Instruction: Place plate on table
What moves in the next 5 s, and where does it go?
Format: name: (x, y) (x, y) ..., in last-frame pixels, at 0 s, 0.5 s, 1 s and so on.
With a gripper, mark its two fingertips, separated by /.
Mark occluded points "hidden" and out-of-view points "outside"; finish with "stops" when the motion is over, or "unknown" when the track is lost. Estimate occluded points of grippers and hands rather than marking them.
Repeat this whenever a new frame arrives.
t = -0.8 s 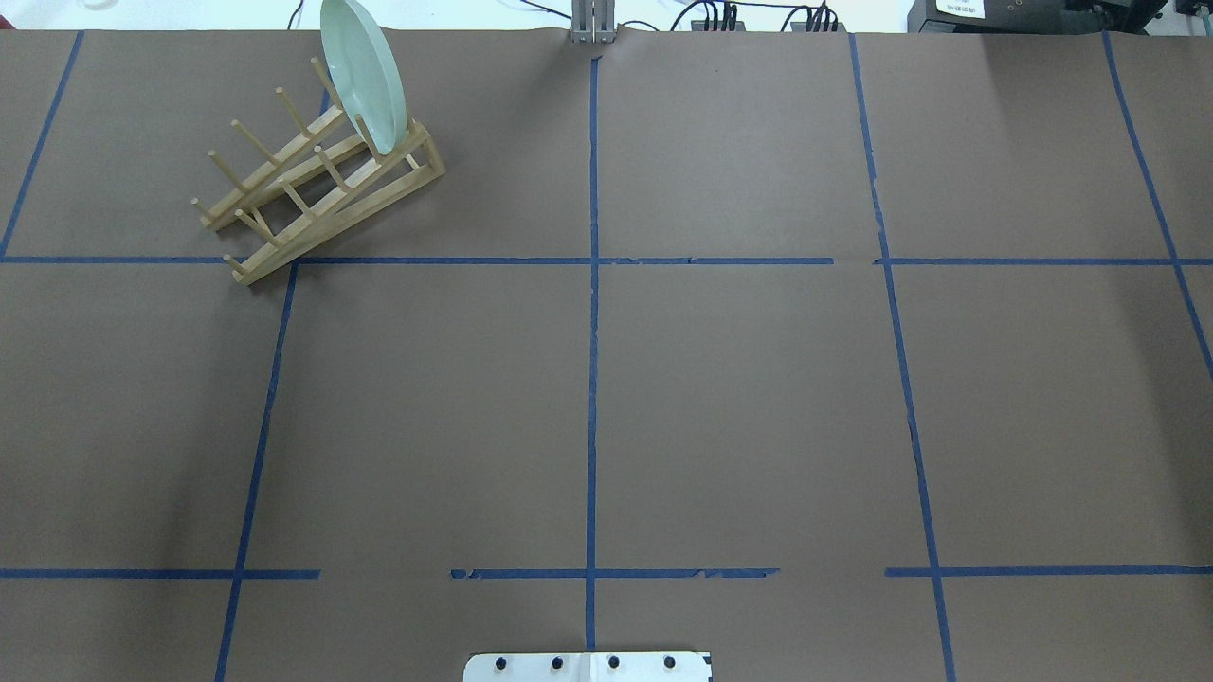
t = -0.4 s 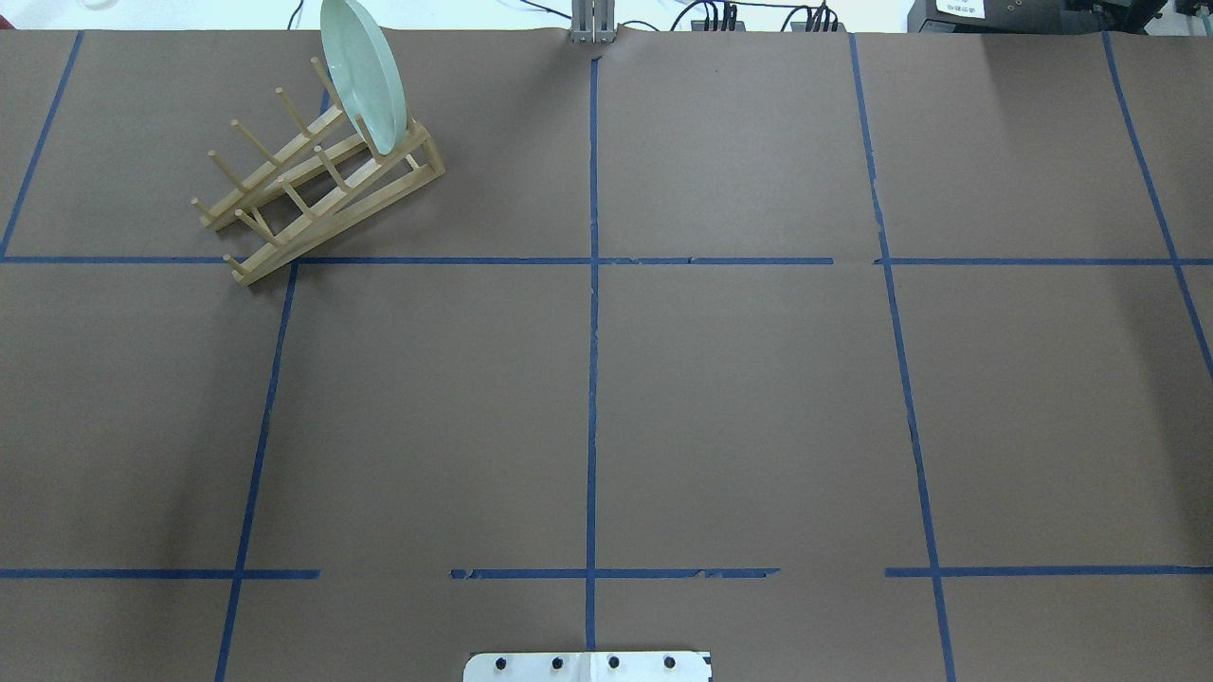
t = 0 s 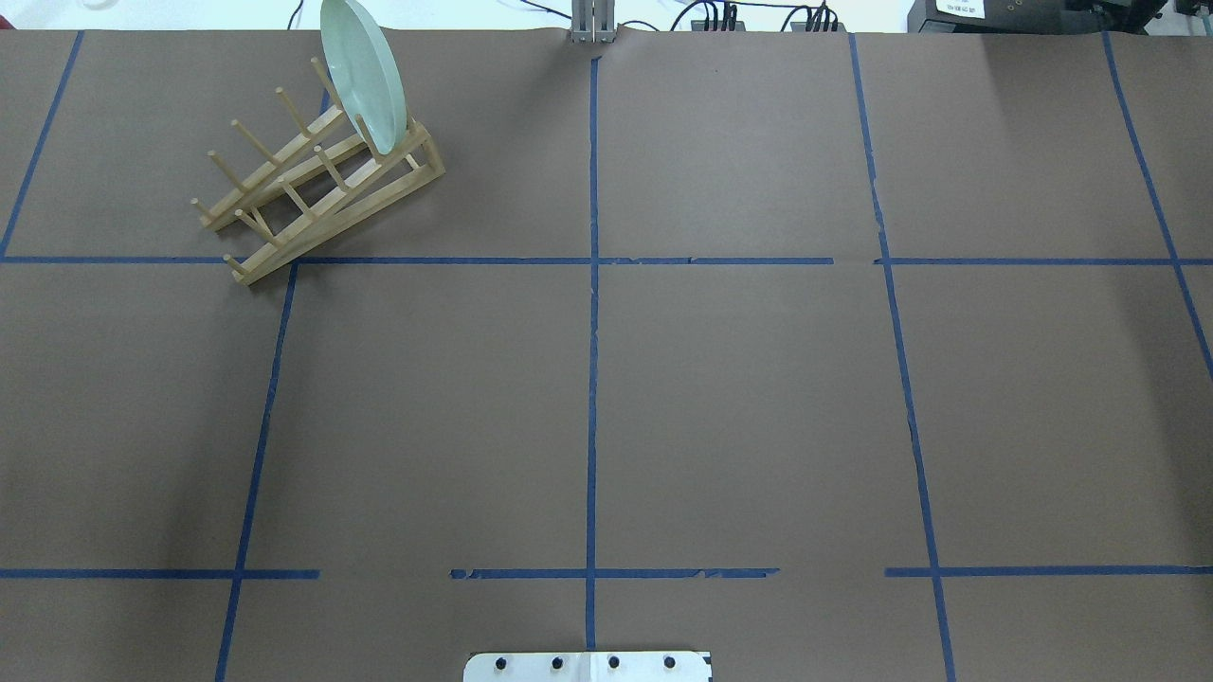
pale green plate: (362, 72) (362, 72) (362, 72) (362, 72) (362, 72) (362, 72) (362, 72) (365, 64) (373, 53) (401, 59) (422, 206)
black robot gripper: outside outside outside (182, 93)/(229, 32) (261, 61)/(279, 16) (333, 33)/(328, 2) (351, 31)/(351, 5) (358, 21)/(364, 5) (355, 7)/(366, 0) (377, 8)/(389, 6) (431, 163)/(441, 165)

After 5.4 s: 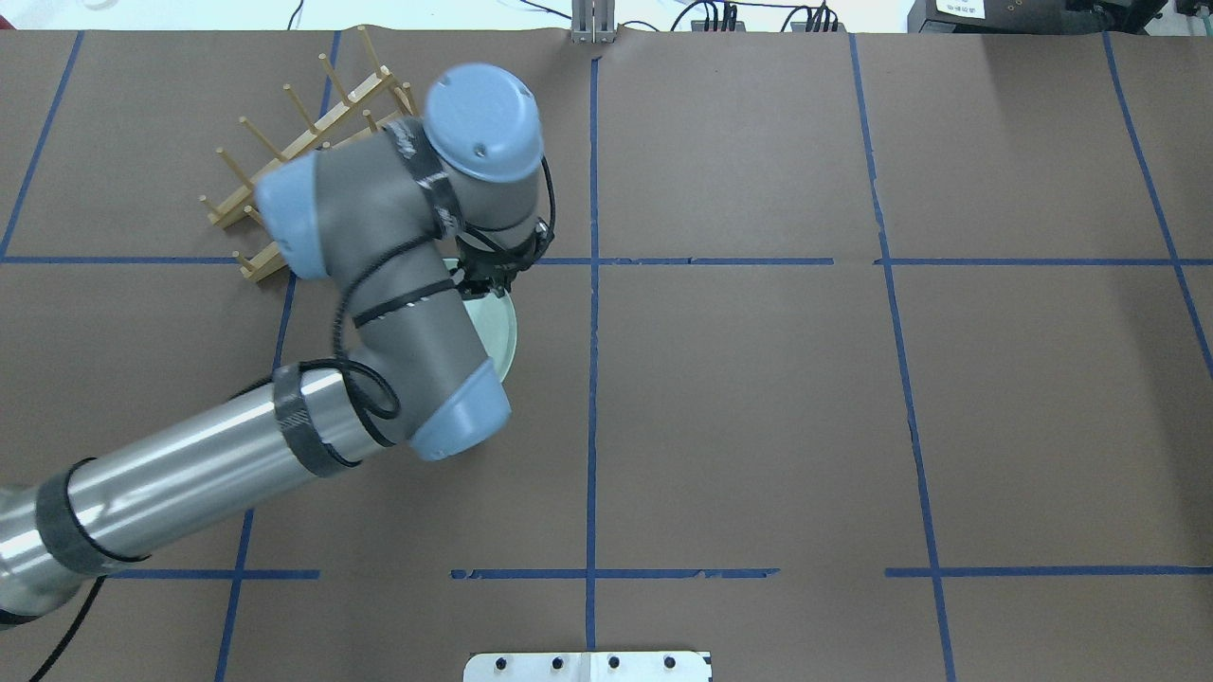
pale green plate: (440, 333) (441, 380) stops
black robot gripper: (478, 297)/(487, 303) (495, 343)/(505, 352) (402, 262)/(426, 271) outside outside outside outside outside outside outside outside

